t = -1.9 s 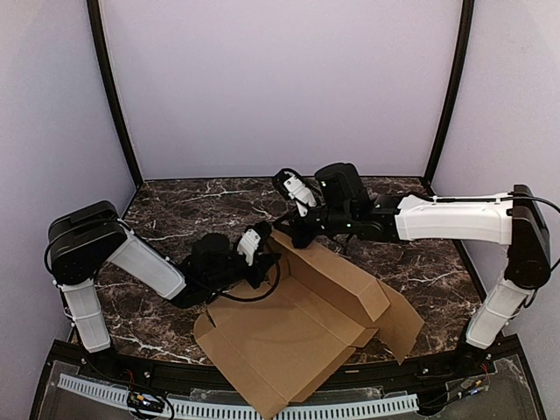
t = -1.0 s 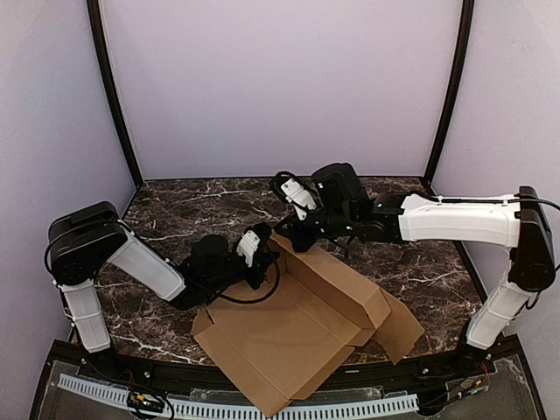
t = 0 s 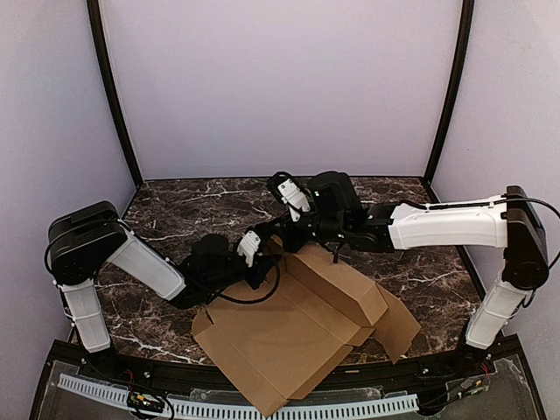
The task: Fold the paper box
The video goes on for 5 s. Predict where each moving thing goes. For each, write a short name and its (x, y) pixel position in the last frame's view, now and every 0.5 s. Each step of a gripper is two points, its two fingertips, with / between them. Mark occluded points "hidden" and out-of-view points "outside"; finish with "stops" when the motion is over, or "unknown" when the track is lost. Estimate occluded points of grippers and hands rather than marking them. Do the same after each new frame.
brown cardboard box: (299, 318) (299, 318) (302, 319) (303, 320) (303, 320) (302, 320) (301, 321) (303, 321) (307, 323) stops
robot's left gripper: (275, 251)/(280, 257) (273, 249)/(277, 254) (270, 257)/(276, 263) (277, 263)/(278, 263) (280, 262)/(281, 263) (280, 262)/(280, 263) (277, 258)/(283, 265) (277, 250)/(283, 257) (281, 247)/(289, 256) (290, 251)/(297, 260) (300, 256)/(300, 256)
robot's right gripper: (269, 230)/(269, 230) (271, 232)/(272, 232) (273, 234)/(273, 234) (275, 233)/(276, 233) (276, 226)/(276, 225) (275, 232)/(275, 232) (274, 231)/(274, 231) (278, 233)/(278, 233) (282, 235)/(282, 235) (287, 238)/(287, 237) (289, 238)/(289, 237)

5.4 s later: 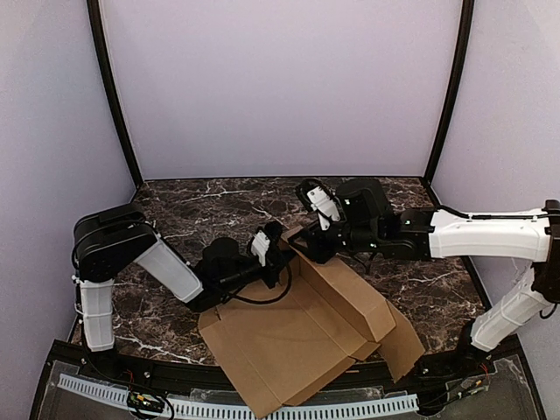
brown cardboard box: (304, 322) (290, 297) (279, 291) (278, 291) (278, 292) (277, 292) (277, 291) (279, 290) (277, 289) (278, 281) (279, 273)
robot's left gripper: (293, 250)/(294, 250) (257, 232)/(258, 232) (231, 237)/(232, 237) (225, 240)/(226, 240) (226, 239)/(227, 240) (226, 240)/(227, 240) (226, 240)/(227, 240) (227, 240)/(227, 240) (221, 240)/(222, 240) (214, 234)/(215, 234) (214, 237)/(214, 237)
robot's right gripper: (290, 241)/(301, 234) (312, 235)/(331, 222) (326, 238)/(347, 228) (323, 226)/(342, 221) (322, 232)/(339, 230) (322, 234)/(339, 234) (323, 226)/(331, 228) (322, 220)/(334, 225) (348, 239)/(363, 241) (365, 250)/(366, 250) (357, 232)/(357, 232)

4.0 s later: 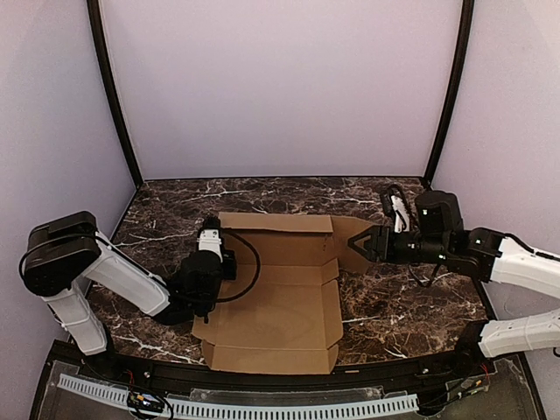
brown cardboard box: (277, 289) (278, 281) (279, 273) (279, 266) (277, 266) (276, 267) (275, 267) (273, 263) (272, 267) (272, 273) (270, 271)
robot's left gripper: (220, 240)/(221, 240) (214, 233)/(215, 233) (214, 238)/(215, 237) (214, 238)/(215, 238) (216, 237)/(217, 237) (220, 238)/(221, 238) (220, 238)/(220, 237) (218, 236)/(219, 236) (219, 234)/(220, 234) (218, 229)/(219, 229) (212, 224)/(213, 224)
robot's right gripper: (350, 241)/(365, 244) (365, 249)/(366, 249) (356, 231)/(357, 232) (356, 219)/(356, 219) (344, 223)/(345, 222) (355, 228)/(355, 228) (356, 235)/(356, 234) (344, 236)/(344, 236) (331, 244)/(332, 244) (333, 256)/(333, 256) (346, 248)/(346, 248)

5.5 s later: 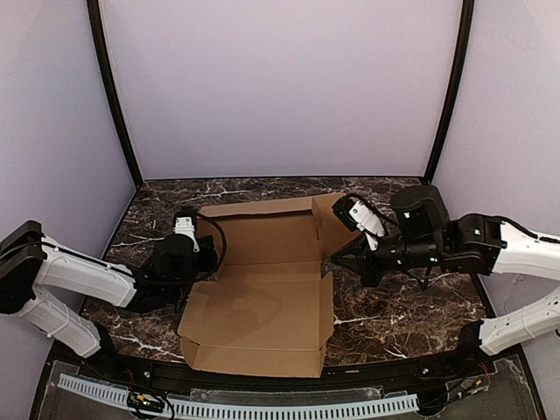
brown cardboard box: (265, 282) (268, 278) (275, 283) (277, 283) (277, 281) (277, 278) (278, 277) (277, 291) (270, 298) (262, 303) (254, 307)
robot's left gripper: (210, 237)/(210, 237) (212, 237)/(212, 237) (209, 239)/(209, 239) (208, 242)/(209, 242) (211, 244)/(211, 243) (213, 246)/(214, 246) (224, 237)/(224, 237) (227, 234)/(227, 234) (236, 235)/(236, 235) (236, 236)/(236, 236) (232, 239)/(232, 239)
robot's right gripper: (333, 258)/(333, 258) (320, 279)/(320, 279) (334, 294)/(334, 293) (341, 294)/(341, 294) (349, 291)/(349, 291) (350, 286)/(351, 286) (374, 243)/(374, 242) (391, 230)/(398, 211) (368, 269)/(371, 241) (337, 285)/(338, 259) (321, 285)/(326, 262)

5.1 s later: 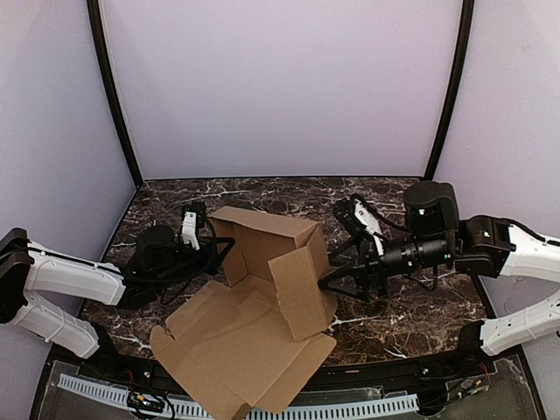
brown cardboard box: (253, 308) (253, 303) (255, 299) (257, 295) (262, 290) (269, 287) (272, 285) (271, 286) (267, 293) stops
robot's left gripper: (231, 239)/(231, 239) (223, 239)/(224, 239) (221, 237)/(222, 237) (218, 237)/(219, 237) (213, 237)/(214, 237) (213, 243)/(213, 243) (210, 243)/(211, 244) (207, 243)/(208, 243) (209, 246)/(210, 246) stops
robot's right gripper: (320, 285)/(326, 262) (320, 287)/(331, 265) (319, 285)/(331, 263) (310, 277)/(325, 257) (308, 263)/(329, 249) (314, 259)/(334, 248) (311, 253)/(332, 243) (310, 247)/(338, 233) (300, 252)/(326, 233) (304, 248)/(323, 236) (316, 239)/(320, 237)

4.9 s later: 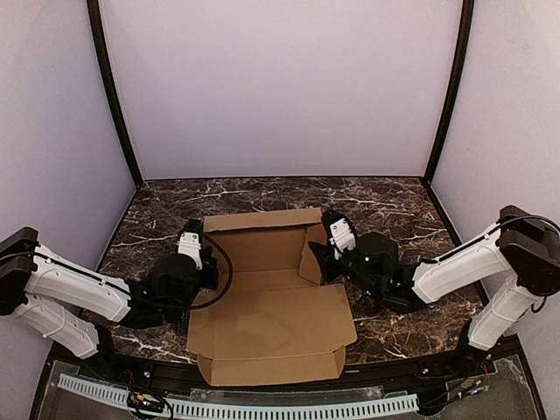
brown cardboard box: (269, 295) (279, 292) (282, 298) (277, 292) (289, 299) (300, 306) (311, 308) (320, 307) (312, 307) (303, 304) (305, 312)
robot's left gripper: (210, 248)/(211, 248) (214, 250)/(223, 252) (209, 240)/(235, 253) (216, 205)/(234, 220) (228, 223)/(244, 243) (234, 245)/(247, 266) (236, 273)/(249, 295) (245, 287)/(256, 315) (228, 273)/(241, 307) (206, 237)/(228, 268) (264, 217)/(265, 217)
robot's right gripper: (311, 242)/(321, 236) (321, 234)/(323, 234) (318, 236)/(320, 235) (316, 227)/(317, 226) (318, 233)/(319, 232) (317, 238)/(318, 237) (317, 239)/(318, 238) (314, 234)/(314, 233) (312, 231)/(313, 231) (317, 231)/(318, 230) (312, 242)/(313, 241)

